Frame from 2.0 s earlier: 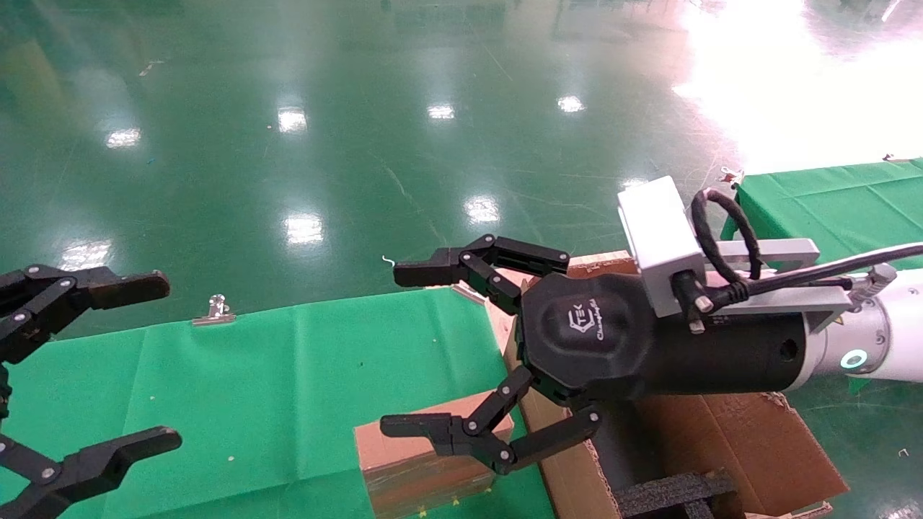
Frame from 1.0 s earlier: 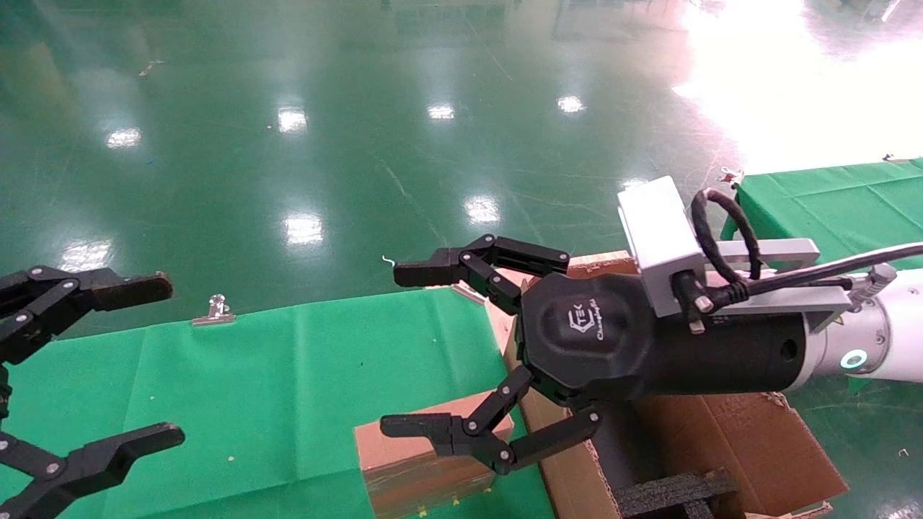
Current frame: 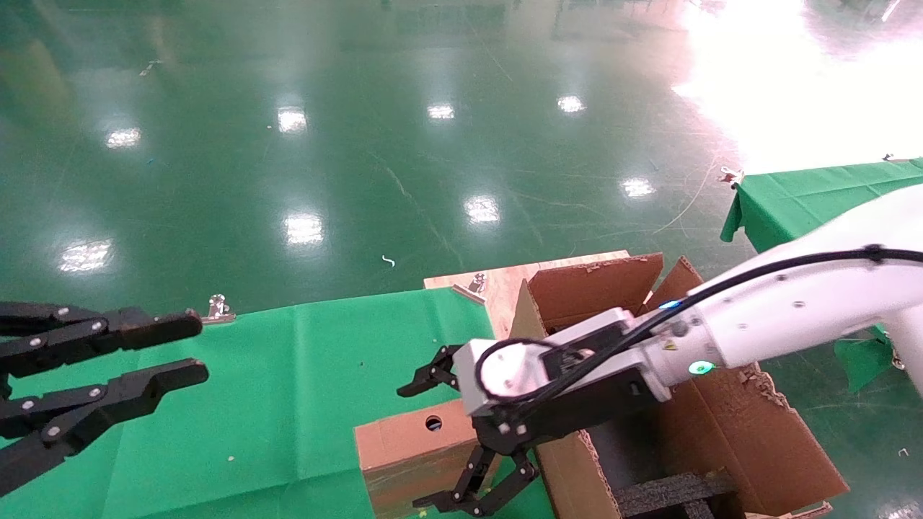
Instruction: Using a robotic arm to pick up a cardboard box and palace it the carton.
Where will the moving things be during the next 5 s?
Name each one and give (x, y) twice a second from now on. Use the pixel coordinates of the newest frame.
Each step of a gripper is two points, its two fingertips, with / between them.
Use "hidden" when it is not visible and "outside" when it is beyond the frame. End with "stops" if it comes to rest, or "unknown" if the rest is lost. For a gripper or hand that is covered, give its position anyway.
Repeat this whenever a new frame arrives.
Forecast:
small brown cardboard box: (433, 456) (433, 456) (433, 458) (434, 460) (434, 463) (428, 438) (435, 306) (457, 259) (622, 274) (711, 313) (705, 308)
robot's left gripper: (84, 406)/(81, 351) (88, 384)/(87, 370) (88, 380)/(88, 373) (87, 393)/(85, 361) (75, 428)/(70, 336) (54, 459)/(50, 320) (47, 468)/(43, 316) stops
robot's right gripper: (424, 492)/(412, 404) (444, 473)/(423, 400) (453, 479)/(425, 412) (451, 477)/(425, 416) (442, 469)/(425, 429) (428, 436)/(420, 413) (431, 302)/(426, 279) (482, 250)/(476, 225) (628, 265)/(624, 243) (716, 300)/(714, 279) (718, 302)/(716, 281)

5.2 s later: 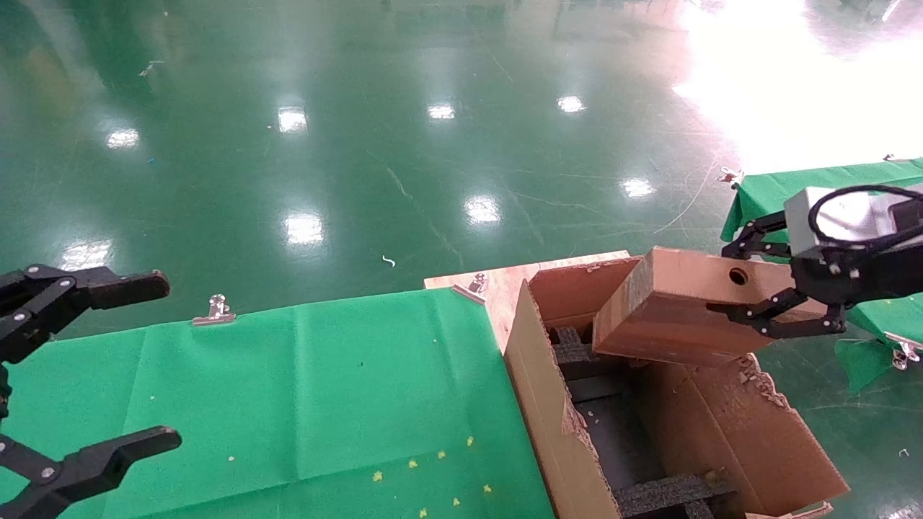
small brown cardboard box: (702, 306) (742, 327) (763, 364) (753, 373) (736, 374) (720, 375) (712, 386) (705, 397) (699, 409) (695, 417) (692, 420)
robot's right gripper: (724, 299)/(723, 279) (747, 308)/(755, 293) (761, 332)/(776, 325) (744, 333)/(760, 328) (726, 330)/(741, 326) (719, 348)/(733, 344) (712, 366)/(726, 362) (700, 383)/(714, 378) (692, 404)/(703, 400) (692, 413)/(701, 409) (686, 419)/(695, 415)

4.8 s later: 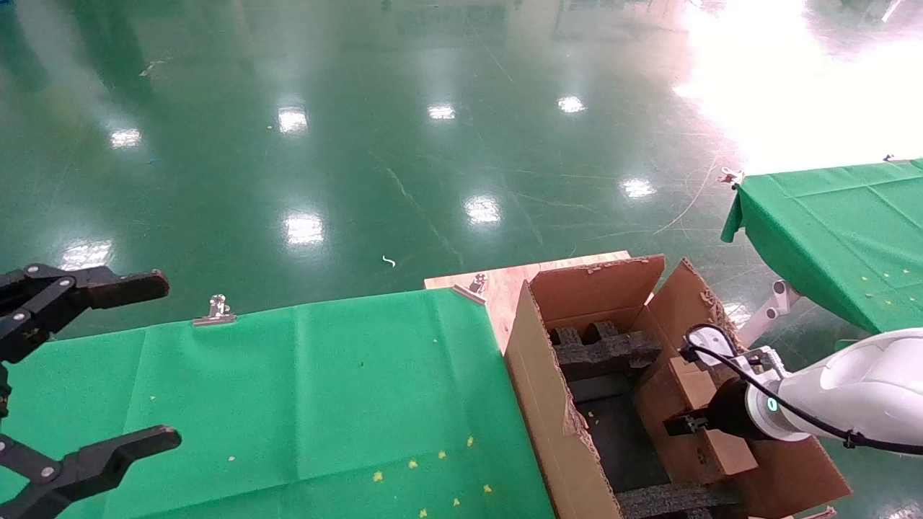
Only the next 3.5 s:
small brown cardboard box: (692, 420) (691, 420) (676, 417) (658, 418) stops
robot's right gripper: (688, 418)/(697, 414) (685, 419)/(696, 414) (680, 402)/(703, 393) (645, 325)/(684, 310) (563, 210)/(610, 192) (537, 198)/(584, 180) (495, 253)/(538, 228) (442, 309)/(478, 270)

